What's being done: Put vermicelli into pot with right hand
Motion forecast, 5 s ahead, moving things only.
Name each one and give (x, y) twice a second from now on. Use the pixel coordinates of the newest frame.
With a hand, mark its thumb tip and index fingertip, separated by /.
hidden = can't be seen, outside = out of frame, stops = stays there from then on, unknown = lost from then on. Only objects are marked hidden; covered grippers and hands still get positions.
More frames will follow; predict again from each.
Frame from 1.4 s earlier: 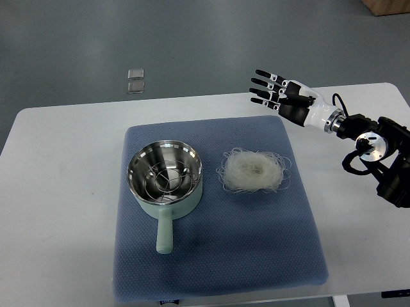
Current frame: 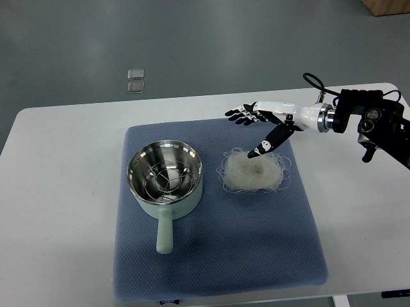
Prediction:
white vermicelli bundle: (254, 171) (254, 171) (251, 171) (247, 167) (209, 160) (171, 153) (137, 148) (148, 167) (154, 179) stops
white and black robot hand: (249, 155)/(225, 114) (254, 188)/(224, 151) (256, 191)/(229, 152) (244, 175)/(230, 145) (208, 168)/(191, 136) (173, 161)/(151, 127) (142, 157)/(117, 121) (161, 155)/(124, 111) (182, 133)/(155, 78) (217, 121)/(217, 83) (237, 121)/(239, 92)

